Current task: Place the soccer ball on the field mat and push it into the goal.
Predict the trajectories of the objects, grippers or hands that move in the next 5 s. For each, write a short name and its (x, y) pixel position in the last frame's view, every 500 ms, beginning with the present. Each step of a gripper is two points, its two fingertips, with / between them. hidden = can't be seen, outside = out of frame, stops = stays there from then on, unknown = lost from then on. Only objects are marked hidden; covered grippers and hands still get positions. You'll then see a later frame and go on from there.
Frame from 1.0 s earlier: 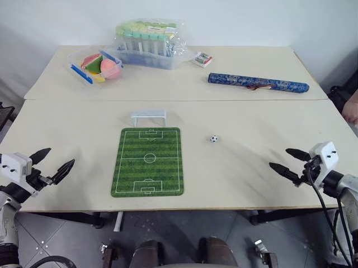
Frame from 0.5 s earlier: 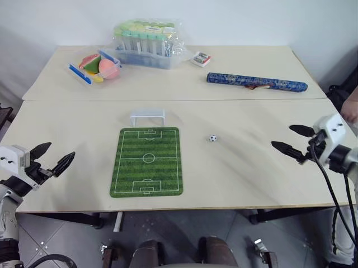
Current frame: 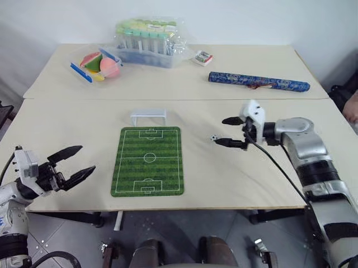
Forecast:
small black and white soccer ball: (214, 138) (210, 137) (204, 132) (161, 164) (142, 182) (139, 183) (139, 183) (139, 183) (139, 183) (136, 148) (134, 112)
left gripper: (83, 146)/(96, 166) (80, 162)/(91, 184) (80, 165)/(89, 188) (84, 172)/(93, 195) (82, 175)/(92, 200) (82, 173)/(92, 198) (82, 170)/(92, 196) (79, 174)/(88, 199) (69, 181)/(76, 208) (56, 166)/(66, 189) (43, 149)/(57, 169)
right gripper: (222, 122)/(214, 141) (208, 130)/(203, 145) (198, 129)/(197, 138) (154, 161)/(155, 170) (135, 179)/(136, 189) (131, 180)/(134, 199) (130, 177)/(134, 196) (130, 190)/(130, 194) (135, 190)/(135, 195) (162, 154)/(161, 160) (196, 122)/(194, 131)

